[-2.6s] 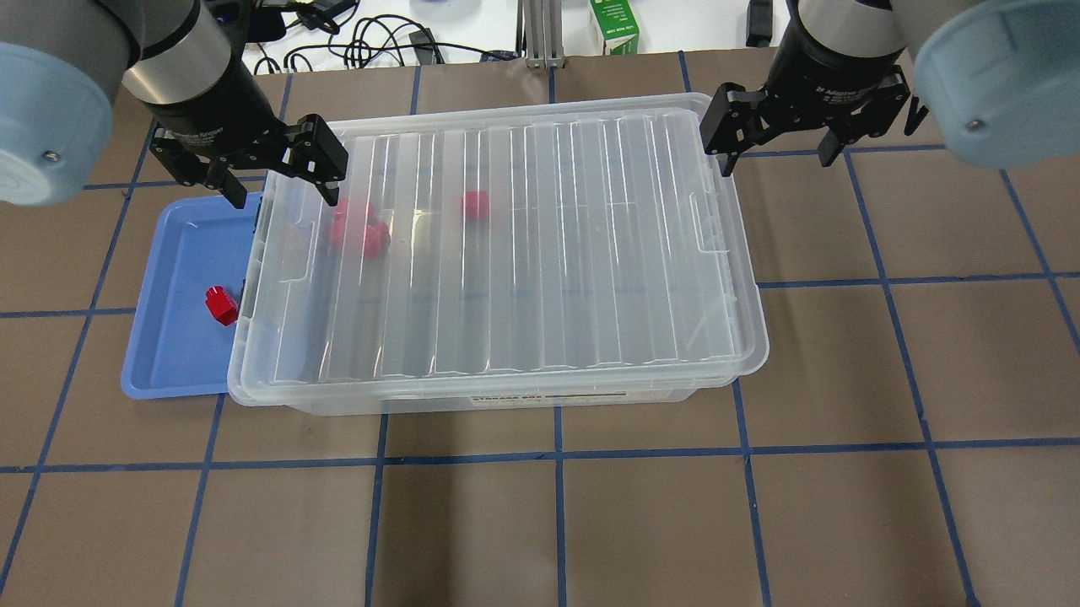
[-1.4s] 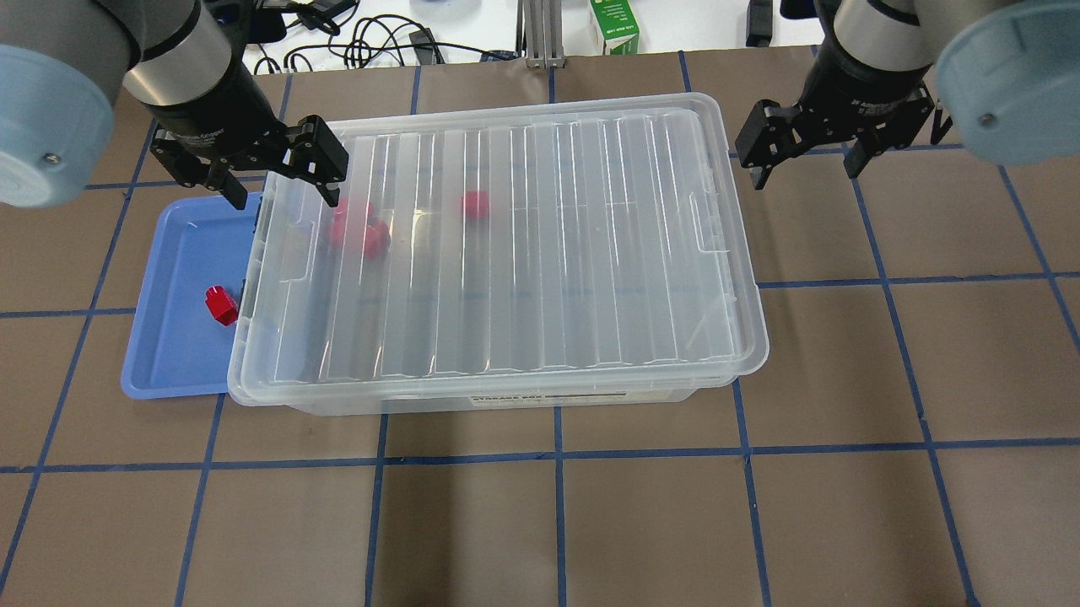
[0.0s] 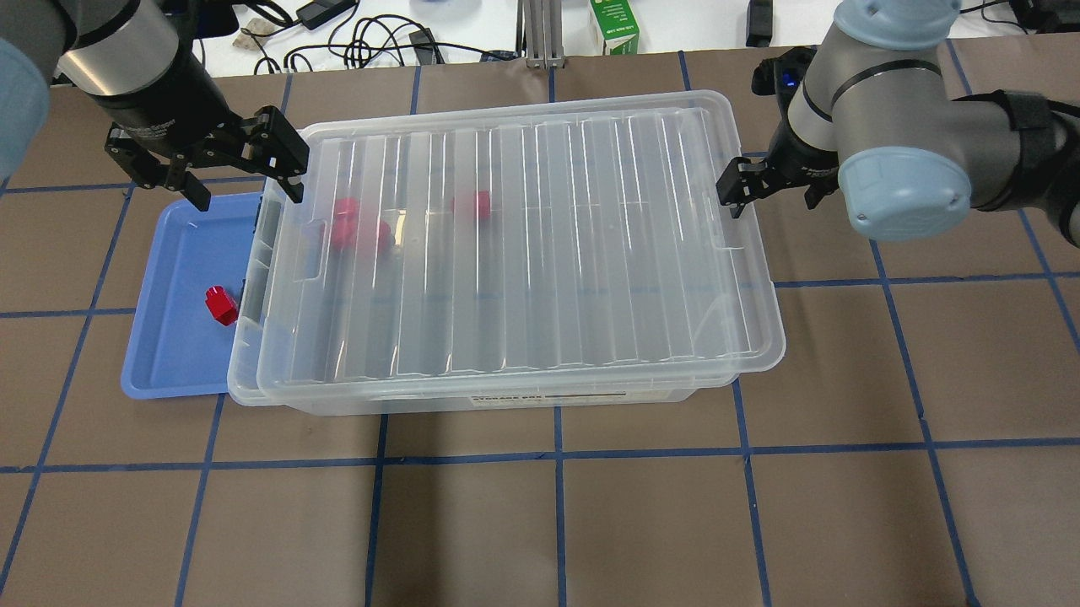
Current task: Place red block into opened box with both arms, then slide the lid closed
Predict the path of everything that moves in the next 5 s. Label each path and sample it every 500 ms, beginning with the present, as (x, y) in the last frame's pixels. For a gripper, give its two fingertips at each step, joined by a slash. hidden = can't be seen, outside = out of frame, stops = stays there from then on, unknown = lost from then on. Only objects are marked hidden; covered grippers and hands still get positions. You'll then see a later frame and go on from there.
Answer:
clear plastic lid: (520, 241) (602, 238) (653, 235) (670, 234) (674, 234) stops
red block: (221, 305) (221, 305) (221, 305) (221, 306) (221, 307) (221, 308) (209, 295) (212, 210) (305, 238) (359, 291) (381, 324)
robot's left gripper: (212, 204)/(297, 195) (193, 208)/(275, 200) (134, 226)/(203, 217) (155, 267)/(212, 252) (181, 299)/(235, 278) (199, 313)/(240, 296) (203, 294)/(223, 287) (191, 207)/(216, 200) (295, 232)/(321, 227) (353, 287)/(377, 283) (373, 319)/(395, 316)
robot's right gripper: (739, 211)/(808, 203) (813, 209)/(885, 200) (876, 208)/(950, 198) (899, 208)/(973, 197) (905, 186)/(984, 175) (902, 163)/(993, 153) (786, 175)/(882, 173) (750, 167)/(844, 166) stops

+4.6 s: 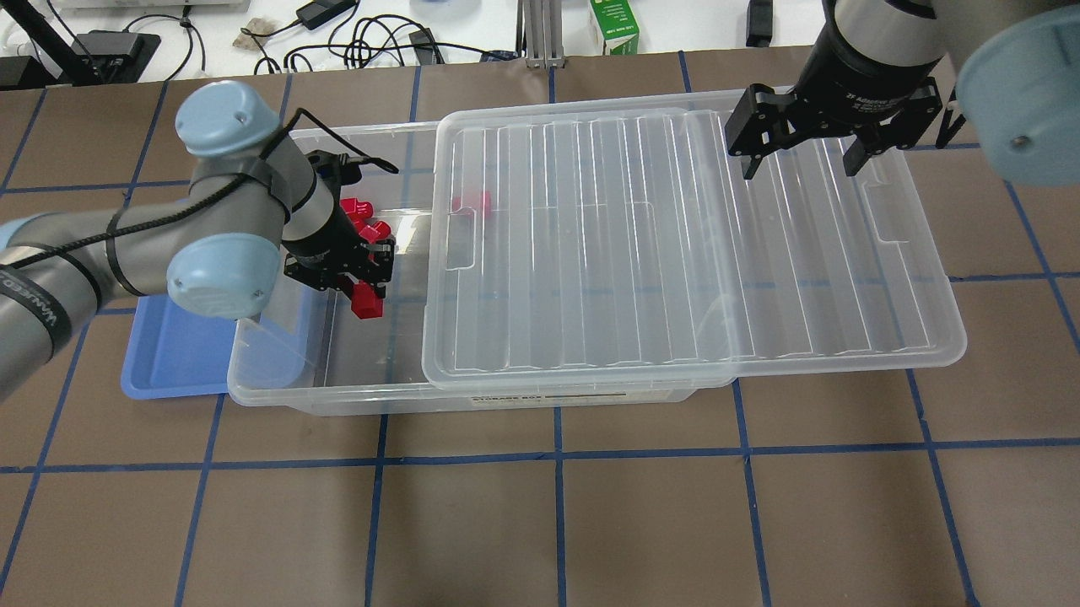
clear plastic lid: (678, 234) (678, 234) (678, 234) (678, 234) (678, 234) (678, 234) (673, 235) (637, 237) (580, 239) (540, 242) (524, 243)
red block: (366, 298) (382, 323) stops
robot's left gripper: (358, 294)/(381, 291) (373, 318)/(396, 315) (338, 273)/(398, 265) (291, 216)/(365, 208) (253, 208)/(339, 200) (240, 207)/(327, 198) (218, 193)/(306, 180) (205, 175)/(295, 163) stops
robot's right gripper: (750, 170)/(843, 168) (750, 167)/(844, 165) (770, 161)/(864, 158) (922, 161)/(1012, 149) (961, 185)/(1036, 169) (938, 212)/(1005, 200) (926, 222)/(994, 214) (888, 228)/(956, 224) (823, 227)/(892, 222) (775, 228)/(844, 220) (759, 226)/(830, 217)

